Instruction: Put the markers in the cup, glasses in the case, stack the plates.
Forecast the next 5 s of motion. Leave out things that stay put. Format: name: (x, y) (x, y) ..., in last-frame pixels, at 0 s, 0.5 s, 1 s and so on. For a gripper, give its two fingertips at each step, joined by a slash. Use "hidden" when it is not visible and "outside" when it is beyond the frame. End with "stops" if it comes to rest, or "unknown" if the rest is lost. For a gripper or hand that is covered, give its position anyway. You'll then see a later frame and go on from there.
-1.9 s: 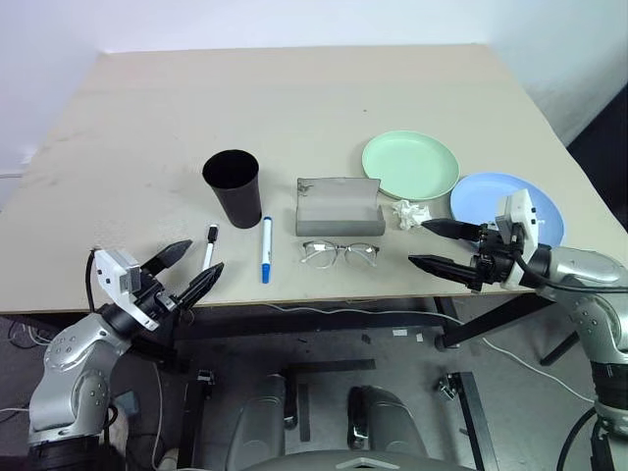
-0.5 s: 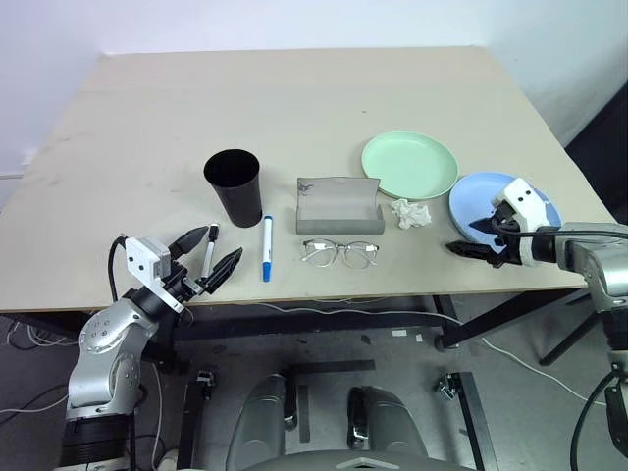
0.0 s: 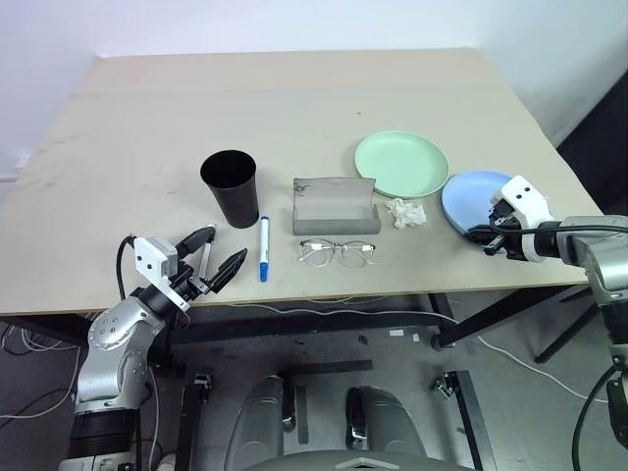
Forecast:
blue plate: (498, 208) (500, 197) (449, 121) (422, 136) (395, 152) (392, 154) (388, 155) (388, 155) (385, 153) (381, 152) (375, 152)
crumpled white tissue: (406, 213) (406, 212) (399, 209) (399, 209) (399, 208) (398, 207) (394, 206) (394, 204) (389, 192) (386, 175) (379, 165)
eyeglasses: (337, 252) (337, 252) (331, 251) (331, 251) (331, 250) (330, 250) (327, 250) (326, 250) (324, 250) (322, 249) (317, 248)
gray glasses case: (336, 206) (336, 206) (329, 205) (328, 205) (328, 204) (327, 204) (324, 204) (323, 204) (321, 204) (317, 203) (312, 203)
black-capped marker: (206, 252) (205, 253) (199, 256) (199, 256) (199, 255) (198, 256) (195, 257) (193, 257) (191, 258) (188, 259) (184, 260)
blue-capped marker: (264, 249) (264, 249) (258, 250) (258, 250) (258, 249) (256, 249) (254, 250) (252, 250) (251, 250) (248, 250) (243, 251)
left gripper: (215, 228)/(247, 248) (214, 226)/(246, 247) (209, 229)/(244, 249) (203, 233)/(241, 253) (197, 237)/(237, 257) (201, 232)/(239, 252) (201, 232)/(239, 252) (198, 234)/(236, 255) (194, 237)/(233, 256) stops
right gripper: (467, 231)/(463, 235) (476, 206)/(471, 211) (431, 139)/(426, 144) (403, 156)/(397, 161) (375, 173)/(369, 178) (392, 152)/(373, 174) (407, 174)/(388, 198) (405, 199)/(389, 217) (402, 187)/(389, 199) (400, 163)/(384, 174) (388, 136)/(366, 160)

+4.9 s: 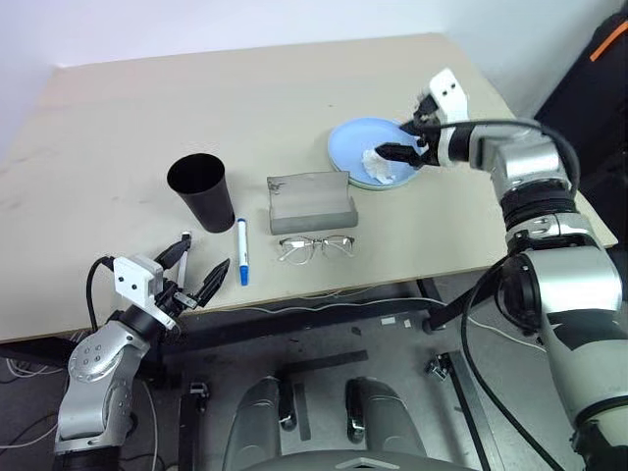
eyeglasses: (317, 248) (317, 248) (318, 248) (318, 249) (319, 249) (306, 203) (300, 191) (305, 206) (310, 213) (314, 216) (316, 217)
left gripper: (190, 239)/(230, 258) (193, 242)/(232, 264) (196, 243)/(234, 270) (200, 251)/(236, 280) (203, 259)/(237, 290) (207, 257)/(241, 289) (205, 259)/(240, 289) (201, 262)/(238, 292) stops
right gripper: (398, 127)/(374, 149) (348, 176)/(337, 202) (306, 218)/(306, 246) (310, 231)/(310, 248) (313, 241)/(313, 249) (301, 197)/(301, 204) (292, 187)/(292, 194) (295, 203)/(296, 210) (301, 212)/(302, 218) (304, 215)/(305, 223) (306, 216)/(307, 226)

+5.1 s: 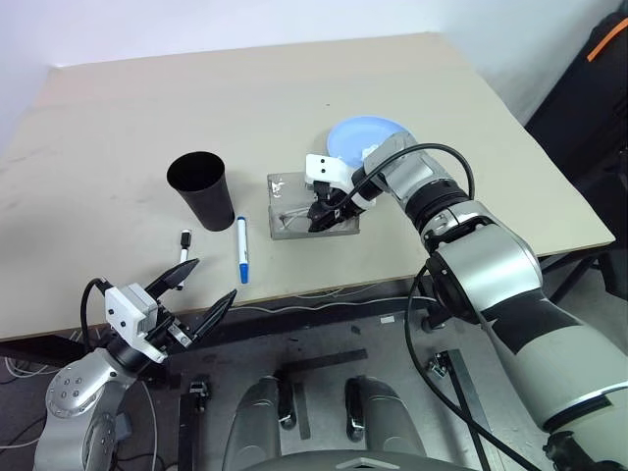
eyeglasses: (318, 218) (318, 216) (317, 213) (317, 212) (318, 212) (317, 220) (316, 230) (317, 237) (318, 243) stops
gray glasses case: (313, 205) (312, 204) (312, 203) (312, 202) (314, 200) (314, 209) (314, 223) (318, 233) (322, 241) stops
left gripper: (199, 259)/(237, 289) (201, 256)/(238, 287) (204, 254)/(240, 284) (207, 251)/(242, 282) (208, 254)/(243, 285) (208, 258)/(243, 287) (210, 258)/(244, 288) (212, 259)/(246, 288) (213, 260)/(247, 288) (215, 253)/(250, 283) (217, 250)/(252, 280)
right gripper: (307, 215)/(309, 231) (305, 209)/(305, 225) (303, 203)/(302, 219) (308, 206)/(306, 225) (314, 218)/(313, 232) (316, 228)/(314, 239) (316, 237)/(315, 252) (318, 249)/(321, 270) (319, 254)/(328, 281) (306, 216)/(311, 240) (315, 225)/(317, 248)

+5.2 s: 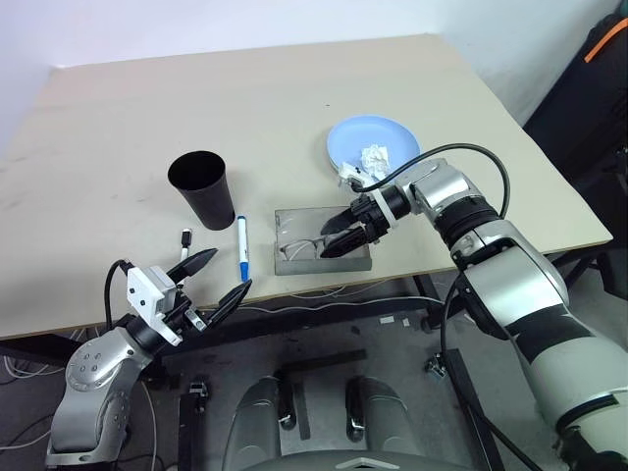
gray glasses case: (321, 241) (321, 241) (322, 241) (321, 241) (320, 242) (321, 246) (321, 255) stops
left gripper: (218, 249)/(252, 280) (217, 247)/(252, 277) (217, 244)/(251, 275) (214, 248)/(249, 278) (211, 251)/(246, 281) (205, 259)/(240, 287) (205, 260)/(239, 289) (209, 254)/(243, 283) (208, 251)/(242, 280) (168, 248)/(209, 264) (138, 248)/(184, 252)
right gripper: (321, 234)/(321, 256) (323, 227)/(324, 250) (327, 217)/(328, 239) (331, 184)/(328, 190) (337, 189)/(334, 193) (331, 211)/(329, 216) (327, 230)/(327, 235) (321, 247)/(320, 252) (314, 253)/(314, 259) (311, 242)/(311, 248) (309, 232)/(309, 238)

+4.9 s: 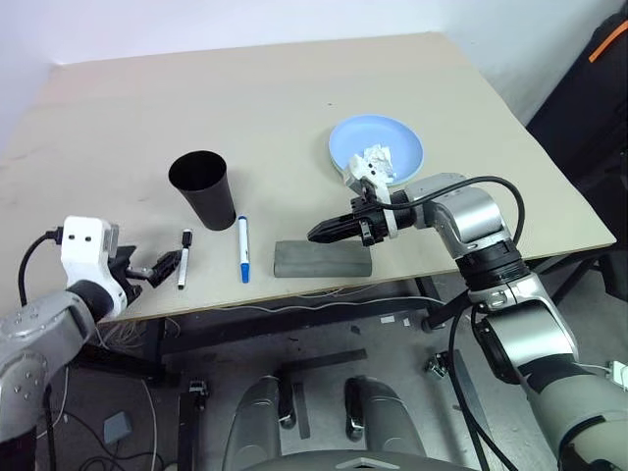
black-capped marker: (185, 259) (181, 260) (185, 256) (185, 256) (190, 256) (177, 252) (134, 169) (138, 107) (179, 116) (187, 122) (199, 166)
left gripper: (135, 246)/(182, 251) (148, 252)/(193, 255) (159, 252)/(200, 256) (169, 244)/(204, 251) (186, 254)/(195, 256) (175, 250)/(182, 252) (132, 172)/(141, 173) (138, 113)/(147, 113) (177, 122)/(187, 124) (185, 128)/(194, 130) (181, 134)/(204, 142)
right gripper: (308, 234)/(308, 239) (311, 227)/(310, 233) (313, 223)/(313, 229) (316, 222)/(315, 227) (318, 222)/(317, 227) (319, 223)/(318, 228) (317, 203)/(316, 208) (317, 188)/(316, 193) (319, 181)/(318, 186) (322, 180)/(321, 185) (324, 181)/(323, 185)

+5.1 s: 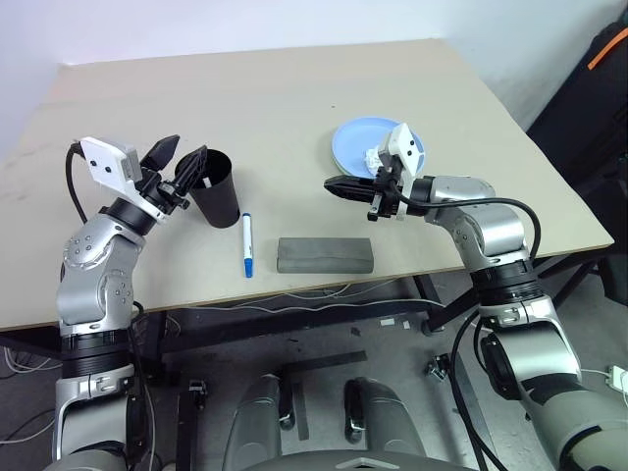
blue-capped marker: (247, 245) (247, 245) (248, 245) (248, 245) (247, 245) (248, 244) (244, 247) (237, 251) (239, 240) (243, 209) (238, 132)
left gripper: (180, 135)/(206, 145) (172, 136)/(210, 150) (171, 179)/(211, 193) (201, 225)/(239, 236) (223, 226)/(258, 231) (230, 239)/(256, 243) (236, 245)/(250, 247) (234, 249)/(242, 251) (234, 241)/(243, 244) (236, 214)/(246, 218) (234, 140)/(247, 143)
right gripper: (325, 181)/(324, 185) (328, 185)/(327, 190) (333, 183)/(331, 187) (336, 177)/(334, 182) (342, 174)/(340, 179) (344, 174)/(342, 179) (347, 175)/(345, 179) (347, 175)/(345, 179) (347, 174)/(345, 178) (347, 174)/(344, 181) (347, 180)/(342, 197)

